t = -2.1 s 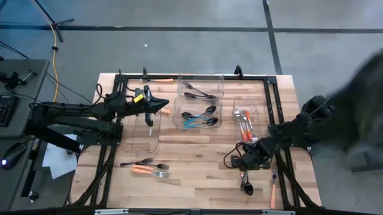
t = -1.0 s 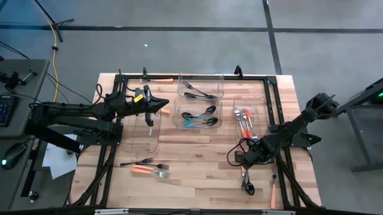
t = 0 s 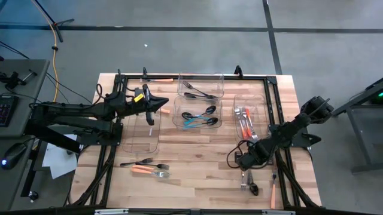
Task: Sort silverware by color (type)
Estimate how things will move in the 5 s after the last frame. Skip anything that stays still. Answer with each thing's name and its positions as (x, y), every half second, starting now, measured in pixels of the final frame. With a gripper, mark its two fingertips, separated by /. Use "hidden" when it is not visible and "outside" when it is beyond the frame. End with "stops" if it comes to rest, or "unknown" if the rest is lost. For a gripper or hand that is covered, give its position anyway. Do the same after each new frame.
black fork: (247, 171) (248, 170) (248, 170) (242, 164) (211, 138) (191, 115) (193, 106) (193, 106) (197, 96) (202, 86) (199, 89)
blue-handled spoon: (250, 176) (252, 176) (255, 176) stops
robot's right gripper: (249, 162)/(252, 162) (250, 161)/(250, 161) (247, 163)/(247, 163) (240, 160)/(240, 160) (207, 135)/(207, 135) (191, 110)/(191, 110) (192, 105)/(192, 105) (192, 105)/(192, 105) (193, 78)/(193, 78) (199, 85)/(199, 85) (200, 90)/(200, 90)

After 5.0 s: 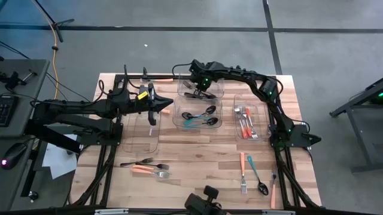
robot's right gripper: (200, 90)/(200, 90) (199, 92)/(200, 89) (198, 94)/(201, 89) (205, 92)/(207, 86) (218, 97)/(220, 92) (216, 105)/(216, 98) (215, 112)/(215, 104) (215, 105)/(215, 104) stops

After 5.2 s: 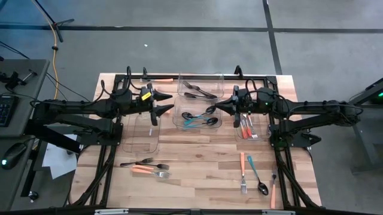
robot's left gripper: (173, 97)/(174, 105) (156, 121)/(156, 129) (129, 160)/(129, 168) (125, 163)/(126, 170) (126, 161)/(127, 167) (128, 162)/(129, 167) (127, 163)/(127, 168) (125, 169)/(127, 174) (122, 162)/(124, 166) (125, 164)/(126, 168) (124, 167)/(125, 171)

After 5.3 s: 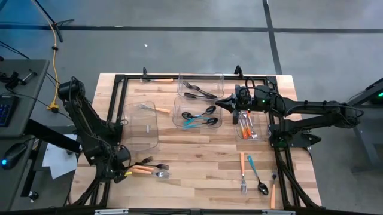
robot's left gripper: (123, 167)/(125, 172) (126, 169)/(127, 173) (126, 170)/(127, 174) (124, 175)/(125, 178) (124, 176)/(124, 179) (125, 172)/(126, 175) (126, 171)/(127, 174) (125, 172)/(125, 172) (126, 174)/(126, 174) (135, 166)/(135, 167) (135, 169)/(136, 173)

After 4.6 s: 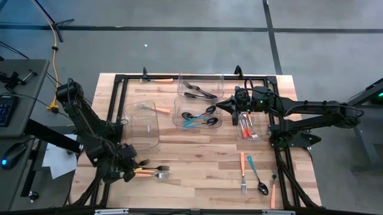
black fork: (134, 166) (134, 166) (134, 166) (134, 166) (134, 166) (134, 166) (134, 166) (132, 166) (131, 169) (142, 150) (161, 123)
robot's left gripper: (137, 165)/(138, 166) (136, 170)/(137, 173) (138, 171)/(139, 173) (136, 163)/(137, 166) (137, 163)/(138, 166) (136, 164)/(136, 167) (137, 165)/(137, 168) (135, 167)/(135, 167) (134, 168)/(134, 168) (147, 153)/(147, 153) (163, 109)/(163, 109)

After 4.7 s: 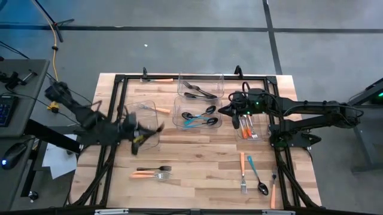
black fork: (150, 136) (167, 115) (183, 99) (189, 96) (191, 96) (191, 96) (201, 98) (216, 100) (219, 99) (208, 94) (200, 90)
robot's left gripper: (156, 131)/(156, 131) (170, 103)/(170, 103) (186, 95)/(186, 95) (192, 93)/(192, 93) (193, 94)/(193, 94) (193, 94)/(193, 94) (191, 97)/(192, 101) (171, 98)/(171, 100) (166, 97)/(166, 97) (166, 95)/(166, 95) (164, 92)/(164, 92)
robot's right gripper: (218, 111)/(218, 111) (215, 105)/(215, 105) (202, 102)/(202, 102) (191, 106)/(192, 98) (188, 101)/(189, 96) (189, 99)/(189, 99) (194, 98)/(194, 98) (220, 102)/(220, 102) (218, 98)/(218, 98) (207, 85)/(207, 85) (201, 91)/(201, 91)

